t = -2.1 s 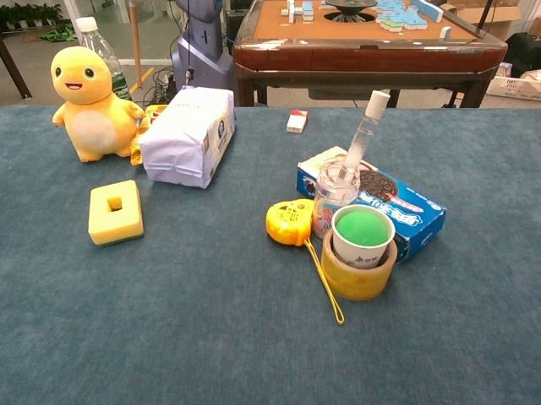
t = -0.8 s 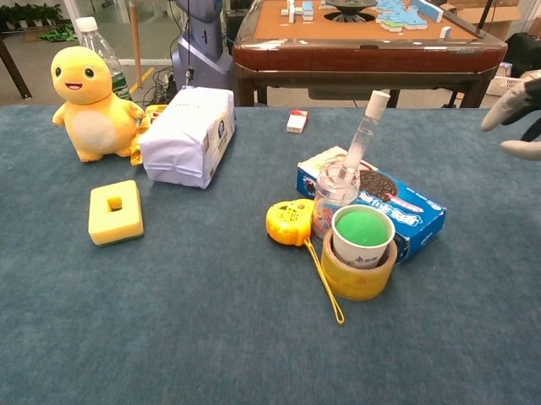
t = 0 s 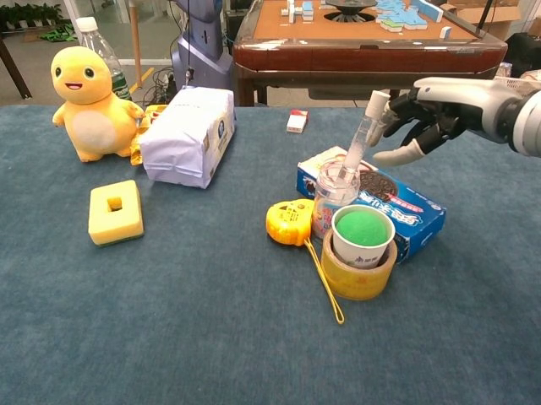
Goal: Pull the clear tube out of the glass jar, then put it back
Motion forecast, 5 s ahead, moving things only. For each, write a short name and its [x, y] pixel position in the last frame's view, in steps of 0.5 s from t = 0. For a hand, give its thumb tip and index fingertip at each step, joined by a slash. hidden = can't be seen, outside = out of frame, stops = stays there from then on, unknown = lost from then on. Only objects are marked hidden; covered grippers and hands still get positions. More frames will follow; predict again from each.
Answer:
clear tube with white stopper: [353, 160] [353, 160] [353, 160] [351, 159] [355, 129] [397, 79] [456, 68] [486, 85] [499, 90] [486, 94] [492, 92]
five-fingered robot hand: [374, 157]/[369, 144] [354, 166]/[352, 152] [347, 165]/[344, 153] [349, 164]/[348, 151] [354, 135]/[357, 120] [396, 80]/[399, 67] [458, 66]/[456, 54] [485, 88]/[484, 76] [496, 97]/[495, 85] [488, 93]/[487, 82] [491, 94]/[491, 82]

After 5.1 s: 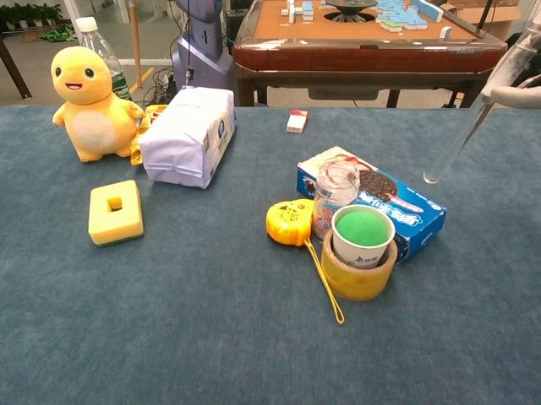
clear tube with white stopper: [493, 91] [503, 87] [493, 94] [499, 88] [492, 93] [477, 90] [414, 72] [375, 81] [356, 116] [349, 150] [353, 164]
five-fingered robot hand: [492, 94]/[492, 82] [505, 90]/[503, 79] [495, 95]/[496, 83] [500, 93]/[499, 81] [493, 98]/[493, 85] [476, 96]/[476, 84] [412, 79]/[414, 66] [373, 87]/[379, 72] [354, 123]/[359, 107] [343, 158]/[346, 140] [375, 165]/[372, 123]

